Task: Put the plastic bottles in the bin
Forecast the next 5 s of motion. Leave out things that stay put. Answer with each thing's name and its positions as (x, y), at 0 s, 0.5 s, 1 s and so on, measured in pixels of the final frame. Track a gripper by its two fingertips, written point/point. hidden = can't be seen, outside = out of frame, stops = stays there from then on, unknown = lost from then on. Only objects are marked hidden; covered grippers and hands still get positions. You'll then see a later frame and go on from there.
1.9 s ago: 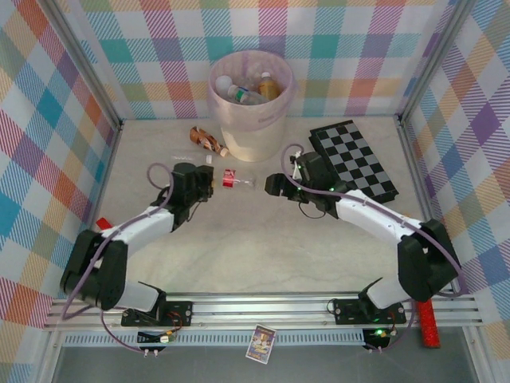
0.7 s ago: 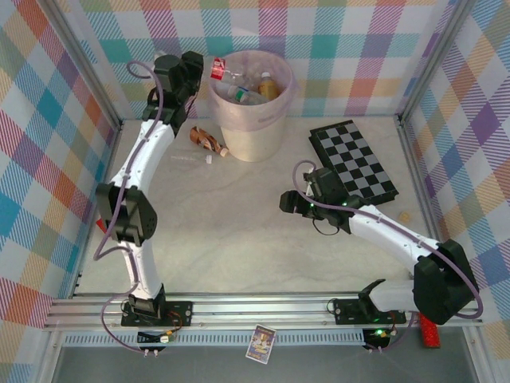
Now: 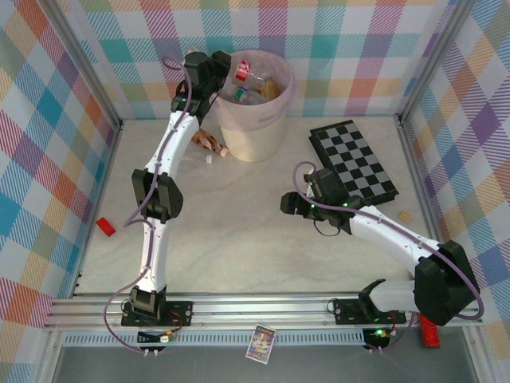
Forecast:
clear bottle with red label: (246, 73) (251, 82) (252, 83) (248, 79) (251, 80) (263, 86) stops
clear bottle with white cap: (190, 159) (190, 159) (190, 159) (190, 159) (190, 159) (190, 159) (190, 159) (190, 159) (189, 159) (179, 158) (146, 137)
robot's left gripper: (225, 64)/(227, 57) (230, 72)/(238, 53) (230, 68)/(240, 49) (192, 48)/(201, 25) (155, 120)/(160, 96) (167, 155)/(170, 131) (183, 169)/(186, 148) (184, 167)/(186, 152) (183, 165)/(184, 153) (171, 165)/(171, 152) (135, 145)/(134, 132)
robot's right gripper: (284, 204)/(303, 207) (284, 205)/(303, 208) (283, 203)/(303, 206) (283, 202)/(304, 205) (284, 203)/(305, 206) (284, 203)/(306, 206) (287, 204)/(309, 208) (289, 204)/(311, 207) (291, 205)/(314, 208) stops

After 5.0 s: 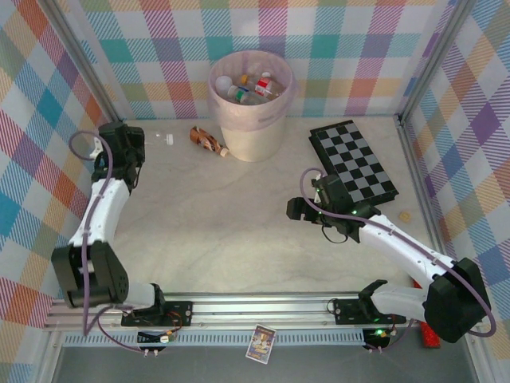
clear bottle with white cap: (147, 138) (142, 122) (189, 87) (225, 69) (238, 81) (240, 91) (234, 92) (229, 95) (243, 97) (250, 98) (252, 99)
robot's left gripper: (137, 146)/(136, 134) (134, 125)/(135, 114) (174, 91)/(175, 81) (213, 69)/(215, 61) (229, 77)/(235, 62) (228, 75)/(237, 55) (208, 74)/(222, 55) (209, 58)/(219, 47) (227, 76)/(232, 70) (236, 86)/(241, 82) (217, 80)/(231, 68)

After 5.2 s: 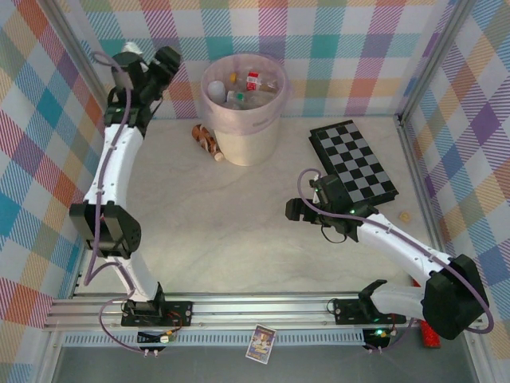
brown patterned bottle: (207, 141) (207, 142) (207, 142) (207, 142) (206, 145) (198, 137) (190, 108) (203, 78) (233, 73) (240, 84) (237, 82)
robot's left gripper: (166, 73)/(177, 55) (177, 124)/(188, 105) (187, 143)/(200, 123) (196, 145)/(207, 129) (198, 146)/(205, 135) (188, 145)/(195, 133) (166, 104)/(172, 91) (198, 65)/(205, 52) (221, 73)/(228, 61) (220, 82)/(234, 61) (200, 62)/(220, 44)

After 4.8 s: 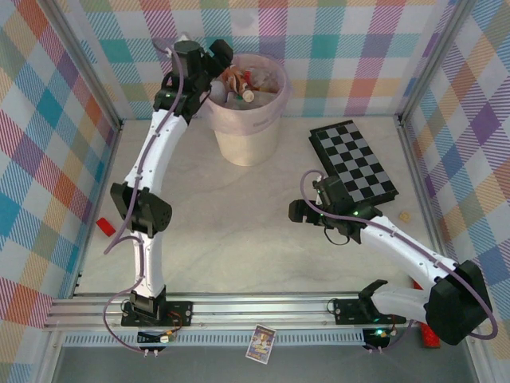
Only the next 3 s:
robot's left gripper: (206, 68)/(224, 49) (184, 93)/(212, 83) (141, 181)/(172, 175) (152, 192)/(180, 187) (155, 188)/(182, 183) (157, 189)/(184, 185) (158, 191)/(185, 187)
robot's right gripper: (294, 210)/(318, 212) (297, 195)/(325, 193) (327, 198)/(356, 192) (335, 204)/(364, 200) (335, 193)/(363, 190) (333, 185)/(360, 182) (335, 185)/(361, 184)

